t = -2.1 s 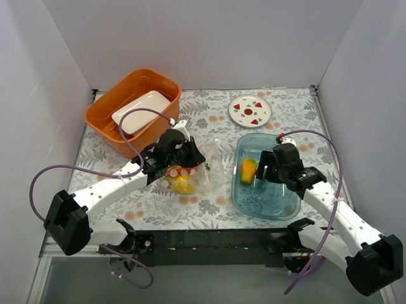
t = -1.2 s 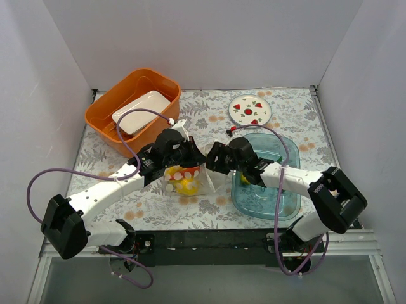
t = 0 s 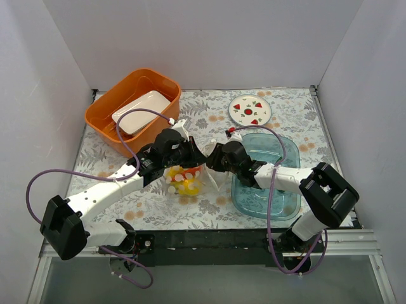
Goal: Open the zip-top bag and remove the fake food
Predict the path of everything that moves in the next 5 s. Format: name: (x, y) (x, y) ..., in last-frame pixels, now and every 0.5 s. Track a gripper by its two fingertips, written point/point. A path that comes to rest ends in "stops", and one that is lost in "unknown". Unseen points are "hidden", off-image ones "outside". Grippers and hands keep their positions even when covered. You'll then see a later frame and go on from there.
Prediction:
red-orange toy carrot: (188, 172) (188, 173) (202, 167) (228, 171) (249, 187) (263, 197) stops
robot's left gripper: (207, 160)/(208, 159) (205, 160)/(205, 160) (200, 158)/(201, 158) (199, 157)/(200, 156) (199, 157)/(200, 157) (201, 158)/(202, 158) (203, 159)/(204, 159) (204, 159)/(205, 159) (204, 158)/(205, 158) (204, 158)/(205, 158) (198, 162)/(208, 160)
robot's right gripper: (205, 161)/(209, 161) (202, 162)/(202, 162) (209, 157)/(209, 157) (236, 155)/(236, 155) (267, 166)/(267, 166) (263, 174)/(278, 176) (220, 168)/(227, 167) (201, 170)/(207, 169) (216, 162)/(225, 161) (208, 171)/(212, 170) (202, 176)/(205, 175)

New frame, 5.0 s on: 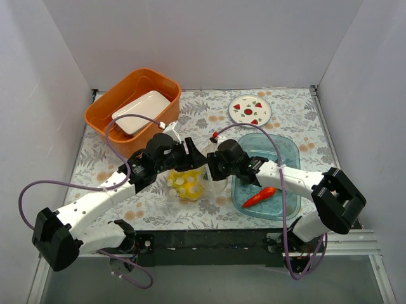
yellow toy pear: (192, 191) (192, 191) (190, 192) (193, 190) (195, 188) (205, 177) (227, 170) (266, 168) (272, 171) hidden hidden
robot's left gripper: (197, 162)/(208, 160) (182, 171)/(191, 168) (181, 186)/(182, 185) (181, 190)/(182, 190) (183, 192)/(183, 192) (177, 192)/(177, 192) (178, 192)/(178, 191) (181, 189)/(181, 188) (181, 180)/(185, 178) (176, 156)/(182, 153) (179, 160)/(180, 159)
robot's right gripper: (202, 176)/(205, 175) (201, 176)/(204, 175) (196, 181)/(203, 179) (191, 189)/(203, 184) (191, 192)/(203, 186) (197, 179)/(211, 174) (216, 169)/(232, 164) (262, 164)/(279, 167) (264, 164)/(283, 169) (248, 160)/(262, 161) (207, 172)/(217, 172)

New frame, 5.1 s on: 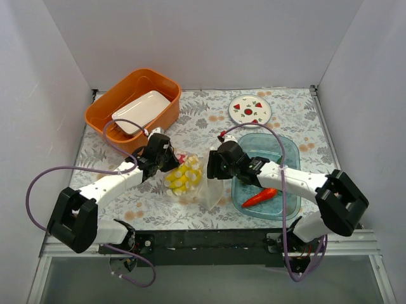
clear polka-dot zip-top bag: (195, 179) (195, 181) (194, 183) (195, 184) (196, 184) (196, 184) (195, 186) (196, 188) (205, 189) stops
yellow toy banana bunch: (185, 177) (186, 184) (188, 188) (190, 189) (192, 189) (192, 190) (190, 191) (192, 192) (203, 194) (203, 194) (200, 195)
round red toy fruit: (180, 161) (178, 168) (177, 170) (177, 170) (179, 169) (180, 167) (182, 168) (184, 169) (186, 179) (185, 179) (182, 176)
robot's left gripper: (179, 163)/(180, 163) (177, 179)/(178, 178) (179, 180)/(179, 180) (181, 178)/(182, 178) (182, 176)/(183, 176) (179, 180)/(180, 179) (179, 179)/(179, 178) (185, 180)/(186, 179) (194, 188)/(194, 188) (190, 185)/(191, 185) (190, 185)/(190, 185)
robot's right gripper: (205, 173)/(214, 173) (189, 168)/(203, 169) (188, 171)/(205, 170) (185, 170)/(201, 169) (187, 172)/(200, 170) (195, 172)/(204, 170) (193, 176)/(205, 174) (193, 180)/(206, 181) (191, 169)/(204, 171) (201, 173)/(213, 173) (200, 178)/(214, 177)

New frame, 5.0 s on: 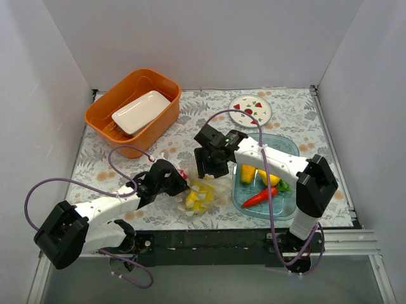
clear polka-dot zip-top bag: (203, 189) (203, 187) (203, 188) (202, 189) (203, 189) (203, 189) (202, 189) (201, 189) (202, 188) (197, 183) (194, 177)
yellow toy banana bunch: (200, 195) (200, 193) (200, 193) (199, 194) (200, 194) (202, 193) (203, 192) (204, 192) (207, 191) (203, 186) (203, 175)
round red toy fruit: (182, 176) (182, 176) (181, 175) (180, 175) (180, 175) (181, 174) (181, 173) (181, 173) (181, 172) (179, 170) (178, 168)
robot's left gripper: (190, 185)/(190, 185) (189, 186)/(190, 185) (189, 186)/(190, 185) (189, 186)/(190, 186) (190, 186)/(190, 186) (188, 186)/(188, 185) (186, 186)/(186, 186) (185, 187)/(186, 186) (183, 184)/(184, 183) (179, 182)/(180, 181) (177, 181)/(178, 180)
robot's right gripper: (200, 178)/(214, 177) (203, 171)/(210, 171) (198, 179)/(209, 178) (194, 180)/(205, 180) (193, 179)/(205, 179) (199, 180)/(208, 178) (198, 180)/(212, 176) (197, 180)/(211, 176) (203, 179)/(212, 175) (202, 179)/(210, 175) (202, 173)/(209, 169)

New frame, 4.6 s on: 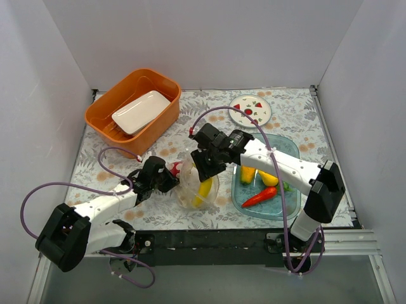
clear polka-dot zip-top bag: (196, 182) (194, 176) (198, 172) (202, 173) (204, 174) (204, 174) (204, 174) (204, 174) (204, 178) (201, 185) (195, 192)
yellow toy banana bunch: (203, 185) (202, 174) (214, 158) (241, 143) (258, 141) (262, 154) (265, 158) (263, 159) (264, 157) stops
round red toy fruit: (178, 170) (178, 168) (179, 166) (183, 164) (185, 163) (185, 163) (185, 163) (185, 163) (184, 170) (180, 181) (174, 189)
orange-green toy mango: (248, 171) (248, 171) (248, 171) (248, 171) (247, 175) (246, 182) stops
robot's left gripper: (179, 181)/(180, 180) (176, 181)/(177, 181) (175, 182)/(175, 181) (174, 180)/(175, 179) (174, 177)/(175, 177) (175, 176)/(175, 175) (176, 172)/(177, 172) (178, 162)/(179, 161) (177, 153)/(181, 151) (171, 173)/(172, 172) (161, 167)/(168, 163)
robot's right gripper: (201, 179)/(208, 176) (202, 171)/(209, 166) (212, 156)/(220, 151) (233, 144)/(243, 141) (271, 143)/(280, 145) (265, 147)/(276, 151) (263, 148)/(276, 152) (230, 159)/(239, 160) (214, 164)/(222, 164) (202, 170)/(211, 170) (199, 174)/(206, 174)

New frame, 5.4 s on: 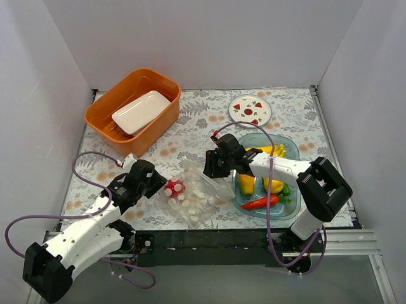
clear polka-dot zip-top bag: (195, 192) (193, 193) (188, 195) (185, 198) (184, 197) (184, 197) (183, 199) (182, 196) (184, 188) (187, 181) (188, 178)
round red toy fruit: (174, 189) (178, 189) (182, 191) (184, 194) (186, 193) (186, 192) (186, 191) (187, 188) (199, 173) (230, 165) (253, 181)
robot's left gripper: (159, 186)/(165, 179) (165, 185)/(168, 181) (168, 185)/(169, 184) (169, 185)/(170, 184) (170, 185)/(170, 184) (170, 185)/(171, 184) (172, 184)/(173, 184) (172, 183)/(172, 182) (168, 173)/(169, 173) (169, 164)/(170, 163) (172, 155)/(173, 155)
robot's right gripper: (202, 177)/(209, 176) (198, 180)/(205, 179) (191, 185)/(200, 182) (185, 193)/(198, 185) (195, 179)/(208, 172) (189, 188)/(198, 182) (180, 196)/(193, 189) (182, 192)/(195, 185) (194, 181)/(208, 174) (226, 170)/(242, 166) (249, 188)/(266, 189)

